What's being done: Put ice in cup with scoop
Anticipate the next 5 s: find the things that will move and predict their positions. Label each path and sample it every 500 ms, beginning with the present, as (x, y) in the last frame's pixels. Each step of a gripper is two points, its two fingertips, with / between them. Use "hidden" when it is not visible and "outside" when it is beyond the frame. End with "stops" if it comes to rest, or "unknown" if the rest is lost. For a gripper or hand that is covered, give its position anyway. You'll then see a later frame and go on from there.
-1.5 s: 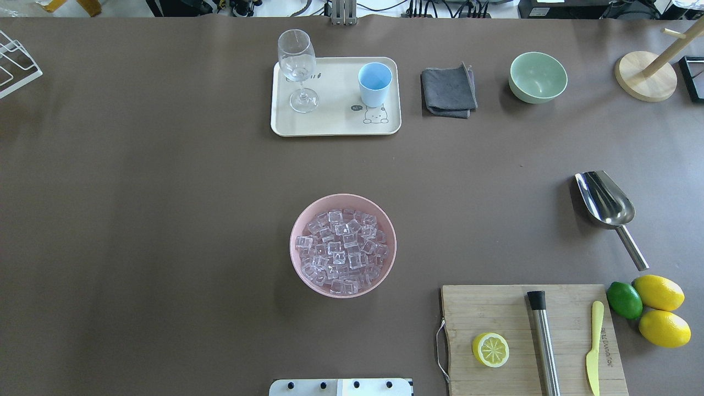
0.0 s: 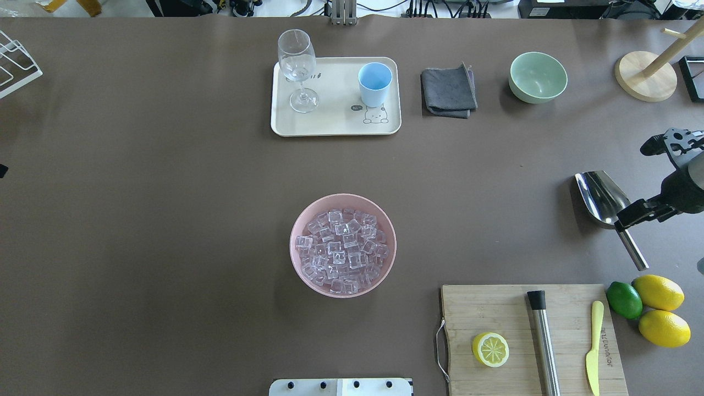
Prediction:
metal scoop: (609, 209) (609, 209) (609, 209) (609, 209) (609, 210) (610, 213) (612, 202) (600, 158) (551, 153) (513, 177) (478, 212)
robot's left gripper: outside/(2, 171) (41, 165)/(70, 188) (102, 171)/(124, 200) (156, 178)/(171, 213) (218, 186)/(231, 225) (244, 192)/(255, 232) (252, 202)/(256, 244) (264, 213)/(265, 255) (280, 213)/(281, 253) (288, 225)/(286, 266) (295, 232)/(291, 273)
robot's right gripper: (617, 227)/(654, 218) (618, 251)/(655, 241) (620, 258)/(657, 248) (616, 256)/(646, 249) (615, 256)/(628, 254) (620, 263)/(628, 261) (629, 240)/(638, 238) (605, 204)/(613, 200) (593, 205)/(598, 196) (564, 203)/(566, 192) (545, 216)/(542, 204)

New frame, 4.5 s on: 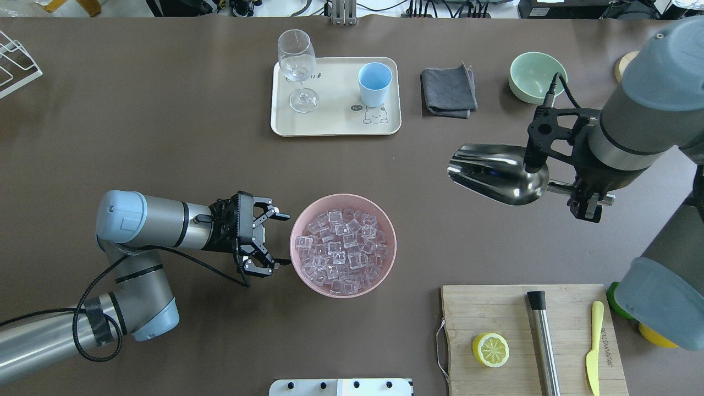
metal scoop: (513, 177) (478, 212) (458, 222) (434, 219) (418, 215) (409, 217) (404, 221) (394, 225) (379, 229) (372, 231) (368, 232)
robot's left gripper: (288, 225)/(286, 266) (295, 232)/(291, 273) (300, 232)/(299, 272) (305, 232)/(303, 272) stops
robot's right gripper: (564, 203)/(566, 192) (545, 216)/(542, 204) (525, 216)/(521, 204) (491, 206)/(488, 195) (479, 210)/(476, 200) (482, 215)/(480, 205) (475, 224)/(473, 214) (459, 226)/(458, 216) (445, 235)/(445, 225) (431, 236)/(432, 225) (421, 238)/(422, 227)

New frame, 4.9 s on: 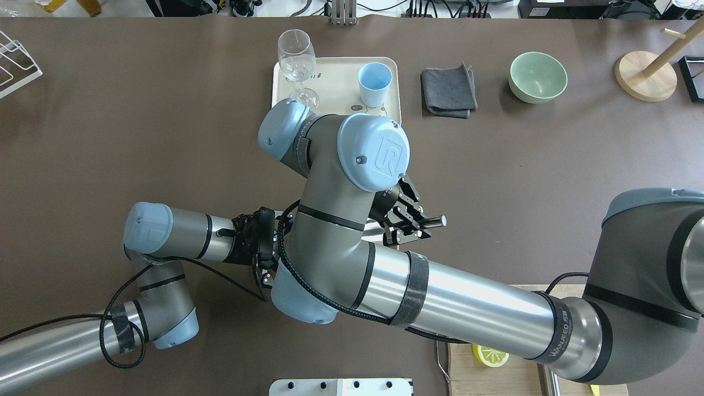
metal scoop: (368, 232) (366, 234) (367, 235) (367, 236) (367, 238) (367, 238) (366, 235) (372, 231) (376, 223) (382, 202) (398, 167)
pink bowl of ice: hidden (345, 246) (345, 246) (346, 246) (346, 246) (347, 244) (352, 233) stops
robot's left gripper: (306, 235)/(304, 276) (306, 236)/(304, 277) (306, 237)/(304, 277) (305, 237)/(303, 277) (307, 236)/(306, 276) (308, 235)/(307, 275) (308, 236)/(307, 276) (308, 237)/(307, 277) (307, 236)/(306, 276) (301, 230)/(300, 269) (284, 218)/(283, 258)
robot's right gripper: (422, 237)/(423, 226) (425, 242)/(426, 232) (427, 247)/(427, 237) (429, 251)/(430, 241) (424, 252)/(425, 242) (418, 250)/(420, 240) (415, 249)/(417, 239) (423, 253)/(425, 242) (433, 250)/(436, 239) (432, 234)/(437, 223) (453, 196)/(460, 187)

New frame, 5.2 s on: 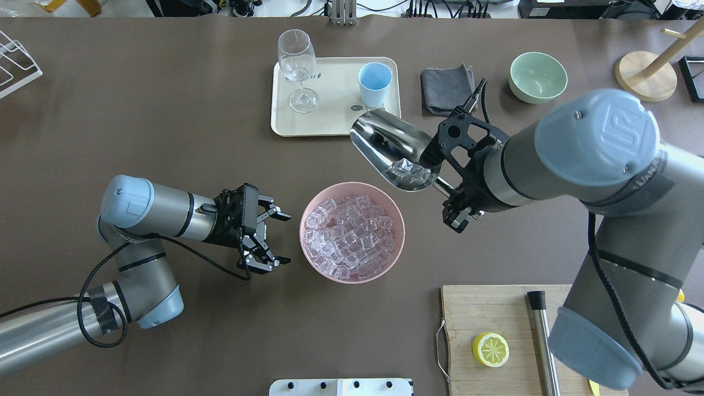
metal scoop: (404, 156) (434, 105) (438, 87) (429, 85) (422, 84) (420, 81) (418, 78) (419, 73) (449, 59) (520, 78) (608, 129)
robot's left gripper: (278, 214)/(278, 253) (257, 192)/(262, 231) (221, 170)/(233, 208) (187, 167)/(205, 202) (150, 147)/(174, 181) (129, 151)/(154, 183) (31, 149)/(65, 174) outside outside outside outside
robot's right gripper: (463, 174)/(470, 166) (482, 141)/(491, 135) (459, 127)/(467, 122) (442, 120)/(451, 115) (434, 119)/(443, 115) (436, 118)/(446, 113) (436, 110)/(446, 105) (436, 102)/(446, 97) (465, 83)/(476, 78) (554, 118)/(565, 113) (632, 184)/(644, 180)

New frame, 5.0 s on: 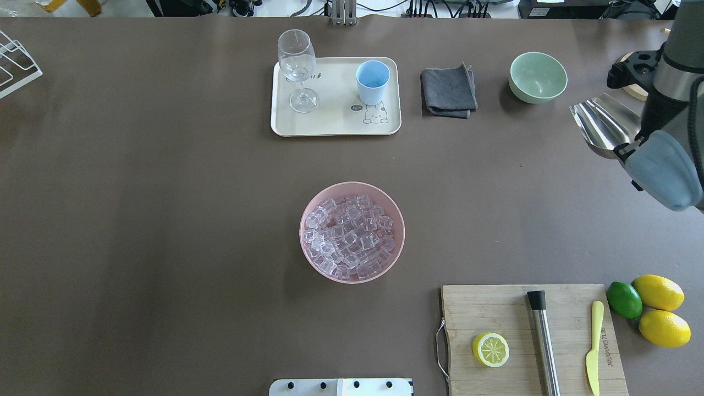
metal scoop: (613, 132) (628, 151) (642, 166) (648, 169) (642, 163) (636, 162) stops
robot's right gripper: (636, 187)/(648, 183) (650, 212)/(661, 211) (663, 225)/(674, 223) (666, 225)/(676, 223) (642, 201)/(652, 200) (636, 200)/(646, 200) (632, 203)/(642, 203) (617, 197)/(655, 196) (642, 156)/(688, 159) outside outside

